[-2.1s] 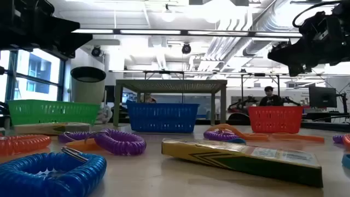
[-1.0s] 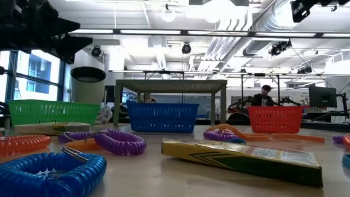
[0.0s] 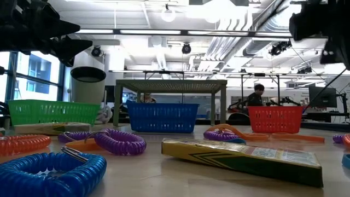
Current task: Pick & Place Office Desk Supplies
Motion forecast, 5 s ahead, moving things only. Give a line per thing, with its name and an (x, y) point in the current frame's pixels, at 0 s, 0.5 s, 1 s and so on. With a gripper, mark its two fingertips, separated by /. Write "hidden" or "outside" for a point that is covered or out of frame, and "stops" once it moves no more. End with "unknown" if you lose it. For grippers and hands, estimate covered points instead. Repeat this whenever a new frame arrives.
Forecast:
orange silicone wristband: hidden hidden hidden hidden hidden hidden hidden (304, 55) (279, 56) (267, 68) (265, 90)
robot's right gripper: outside outside outside outside outside outside outside (304, 57)/(304, 57) (272, 50)/(272, 50) (266, 61)/(266, 61) (269, 93)/(269, 93)

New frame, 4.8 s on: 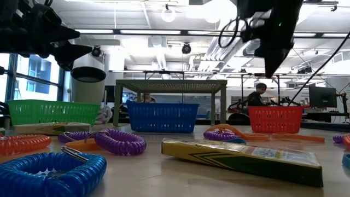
orange silicone wristband: (265, 83) (265, 100) hidden hidden hidden hidden hidden hidden hidden hidden hidden
robot's left gripper: (89, 55)/(78, 42) (89, 55)/(78, 42) (89, 55)/(78, 42) (90, 30)/(78, 13) (101, 2)/outside (118, 17)/outside (127, 25)/outside (113, 26)/outside (104, 64)/(81, 56) (97, 97)/(91, 94) (119, 89)/(118, 76)
robot's right gripper: (267, 79)/(267, 79) (273, 104)/(273, 104) (266, 108)/(269, 104) (257, 86)/(262, 83) (248, 56)/(252, 58) (256, 41)/(258, 45) (255, 39)/(257, 43) (255, 39)/(257, 43) (254, 39)/(257, 43) (256, 48)/(258, 51) (255, 47)/(257, 50)

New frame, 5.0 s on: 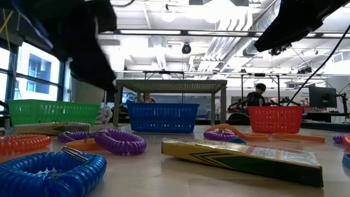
robot's left gripper: (119, 89)/(118, 76) (139, 77)/(139, 62) (98, 106)/(69, 92) (93, 113)/(70, 107) (88, 119)/(79, 114) (84, 119)/(75, 115) (88, 116)/(87, 114) (86, 117)/(85, 115) (74, 121)/(70, 120) (79, 119)/(76, 119) (78, 118)/(69, 121)
robot's right gripper: (255, 47)/(257, 50) (252, 47)/(255, 50) (251, 48)/(254, 49) (248, 43)/(252, 44) stops

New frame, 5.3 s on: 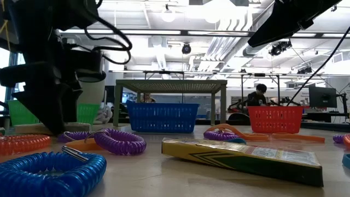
yellow and green crayon box: (52, 129) (52, 129) (52, 129) (52, 129) (53, 125) (58, 116) (72, 92) (60, 84) (70, 68) (62, 57) (49, 53)
robot's left gripper: (74, 129)/(61, 137) (68, 136)/(56, 143) (67, 137)/(60, 142) (66, 138)/(60, 142) (68, 134)/(64, 136) (78, 122)/(75, 122) (91, 96)/(90, 96) (72, 95)/(72, 95) (84, 76)/(85, 74) (75, 69)/(76, 68) (56, 64)/(57, 64)

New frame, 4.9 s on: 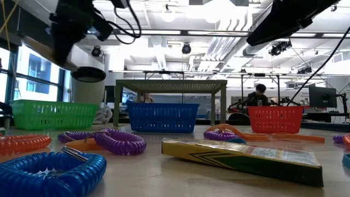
yellow and green crayon box: (51, 54) (40, 50) (36, 47) (38, 47) (48, 47) (54, 47) (48, 47) (53, 61) (52, 77) (54, 88) (52, 88)
robot's left gripper: (58, 64)/(58, 64) (50, 61)/(50, 61) (50, 61)/(49, 60) (51, 60)/(50, 60) (63, 60)/(64, 61) (62, 53)/(62, 54) (66, 51)/(68, 51) (64, 68)/(68, 67) (61, 84)/(64, 84) (64, 90)/(68, 91) (63, 90)/(67, 91)
robot's right gripper: (247, 42)/(250, 44) (246, 41)/(249, 44) (246, 41)/(249, 44) (247, 42)/(250, 45) (248, 43)/(250, 46) (248, 43)/(250, 46) (248, 43)/(250, 46) (248, 51)/(250, 52) (243, 53)/(244, 54) stops

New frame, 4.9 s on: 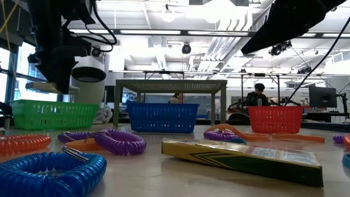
orange silicone wristband: (225, 131) (225, 131) (225, 131) (225, 131) (225, 131) (225, 131) (224, 131) (223, 130) (225, 130) (222, 121) (217, 109)
robot's left gripper: (62, 91)/(66, 91) (62, 91)/(67, 91) (66, 87)/(73, 88) (104, 52)/(108, 43) (113, 54)/(114, 41) (126, 55)/(127, 39) stops
robot's right gripper: (242, 53)/(243, 53) (246, 53)/(245, 57) (245, 50)/(246, 57) (242, 83)/(244, 83) (237, 114)/(234, 105) (233, 125)/(229, 116) (224, 131)/(222, 121) (222, 130)/(221, 124) (223, 128)/(223, 128) (222, 119)/(222, 119) (225, 98)/(225, 98)

